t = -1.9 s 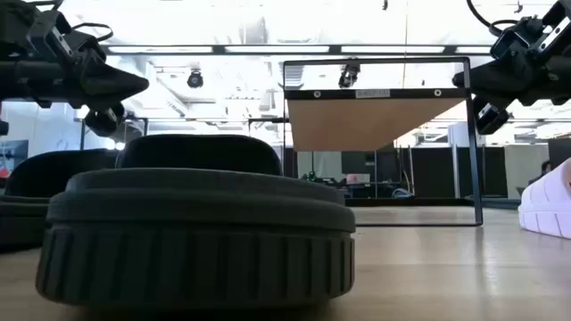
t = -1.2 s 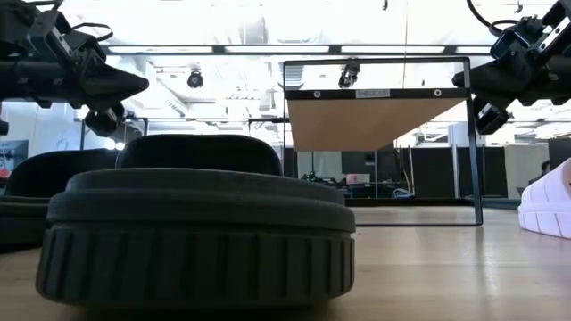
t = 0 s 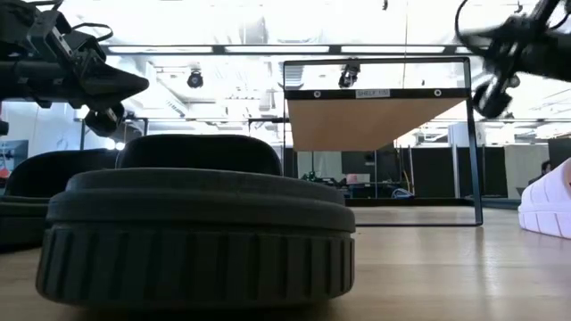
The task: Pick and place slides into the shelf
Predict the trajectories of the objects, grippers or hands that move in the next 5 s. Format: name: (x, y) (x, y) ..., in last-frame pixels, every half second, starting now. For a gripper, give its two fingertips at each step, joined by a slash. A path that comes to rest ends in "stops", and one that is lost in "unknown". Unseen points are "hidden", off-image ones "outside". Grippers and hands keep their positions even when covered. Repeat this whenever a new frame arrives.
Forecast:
robot's left gripper: (147, 97)/(147, 97) (147, 97)/(147, 97) (149, 48)/(149, 48) outside (177, 63)/(177, 63) (171, 34)/(171, 34) (80, 108)/(80, 108) (71, 111)/(71, 111) (72, 97)/(72, 97) (72, 119)/(67, 118) (109, 133)/(94, 140)
robot's right gripper: (461, 23)/(461, 23) outside outside outside outside outside outside outside outside outside outside

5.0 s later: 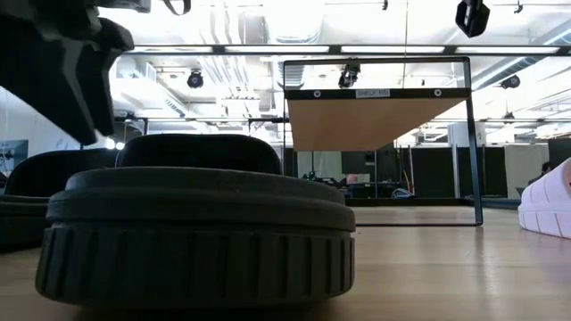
black slide sandal: (43, 202) (47, 202) (54, 186) (84, 105) (168, 24) (245, 26) (298, 68) (323, 100) (327, 110) stops
robot's left gripper: (109, 133)/(94, 140) (109, 149)/(95, 160) (115, 175)/(111, 186) (147, 142)/(147, 143) (223, 1)/(223, 2) (277, 44)/(277, 44) (327, 71)/(327, 71) (354, 89)/(354, 89) (361, 97)/(361, 97) (364, 101)/(362, 107) (340, 102)/(335, 111)
robot's right gripper: outside outside (420, 3)/(420, 3) (420, 3)/(420, 3) outside outside outside (406, 5)/(406, 5) (409, 15)/(409, 15) (413, 25)/(413, 25) (415, 24)/(415, 24)

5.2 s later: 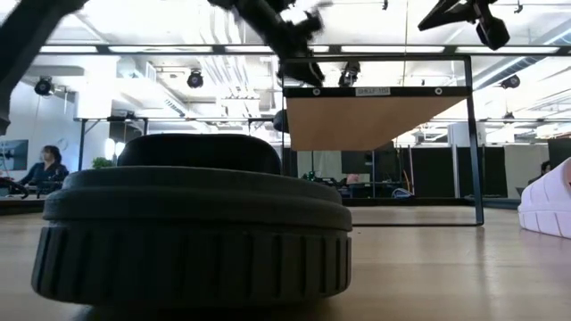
robot's left gripper: (319, 77)/(318, 82) (276, 70)/(275, 66) (287, 82)/(287, 82) (293, 87)/(293, 87) (291, 103)/(291, 103) (285, 113)/(285, 113) (280, 118)/(280, 118) (273, 104)/(273, 104) (262, 80)/(262, 80) (234, 59)/(234, 59) (197, 28)/(197, 27)
robot's right gripper: (419, 31)/(419, 31) (423, 38)/(423, 38) (419, 43)/(419, 43) (422, 95)/(422, 95) (395, 119)/(395, 119) (389, 124)/(389, 124) (388, 117)/(388, 117) (400, 103)/(400, 103) (443, 80)/(443, 80) (451, 73)/(451, 73) (453, 70)/(453, 70)

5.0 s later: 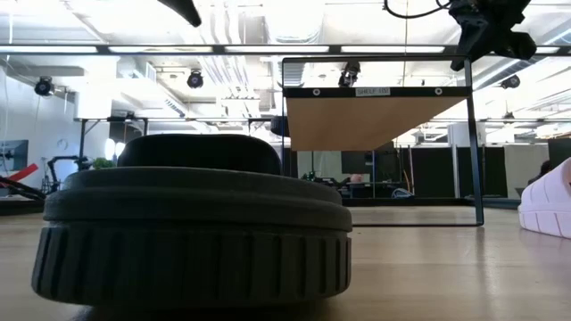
black slide sandal: (193, 223) (193, 223) (193, 223) (187, 222) (162, 216) (149, 193) (149, 165) (205, 119) (261, 72) (318, 55) (351, 78)
robot's left gripper: (197, 28)/(197, 27) (157, 61)/(148, 61) (159, 71)/(151, 70) (156, 115)/(147, 117) (167, 160)/(161, 169) (182, 153)/(181, 159) (188, 147)/(188, 147) (184, 34)/(184, 34) (276, 4)/(276, 4) (338, 41)/(338, 41) (365, 62)/(365, 62)
robot's right gripper: (453, 70)/(453, 70) (453, 70)/(453, 70) (456, 72)/(456, 72) (463, 77)/(463, 77) (466, 79)/(466, 79) (474, 82)/(474, 82) (473, 82)/(473, 82) (470, 82)/(470, 82) (444, 62)/(444, 62) (432, 28)/(432, 28) (428, 35)/(428, 35)

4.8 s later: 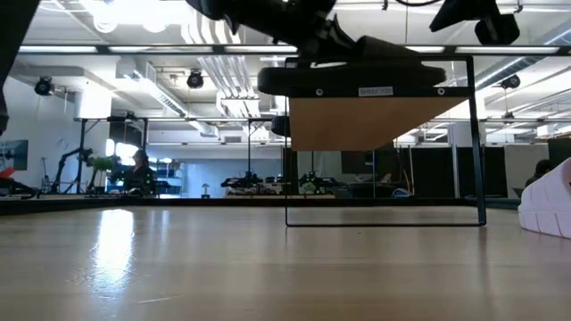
black slide sandal: (352, 72) (348, 86) (346, 91) (343, 95) stops
robot's left gripper: (361, 56)/(361, 56) (361, 72)/(361, 72) (363, 83)/(363, 83) (359, 87)/(358, 90) (337, 73)/(336, 83) (287, 52)/(291, 54) (276, 99)/(281, 96) (286, 127)/(287, 126) (289, 128)/(289, 128) (290, 127)/(290, 127) (287, 123)/(287, 123)
robot's right gripper: (431, 31)/(431, 31) (423, 45)/(423, 45) (395, 55)/(395, 55) (386, 85)/(386, 85) (389, 83)/(389, 83) (403, 77)/(403, 77) (407, 91)/(407, 91) (399, 99)/(399, 99) (400, 100)/(400, 100) (402, 100)/(402, 100) (388, 127)/(388, 127)

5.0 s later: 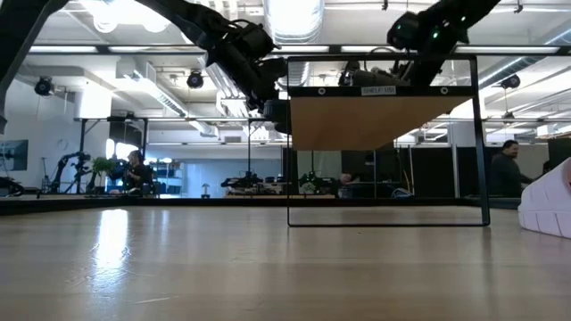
robot's left gripper: (287, 123)/(287, 123) (284, 126)/(284, 126) (283, 129)/(283, 129) (276, 136)/(276, 136) (279, 131)/(279, 131) (254, 111)/(254, 111) (254, 97)/(254, 97) (256, 100)/(256, 100) (261, 97)/(261, 97) (260, 103)/(260, 103) (264, 104)/(264, 104)
robot's right gripper: (388, 127)/(388, 127) (380, 134)/(380, 134) (379, 131)/(379, 131) (378, 130)/(378, 130) (378, 128)/(379, 128) (409, 119)/(409, 119) (446, 129)/(446, 129) (439, 128)/(439, 128) (431, 126)/(431, 126) stops

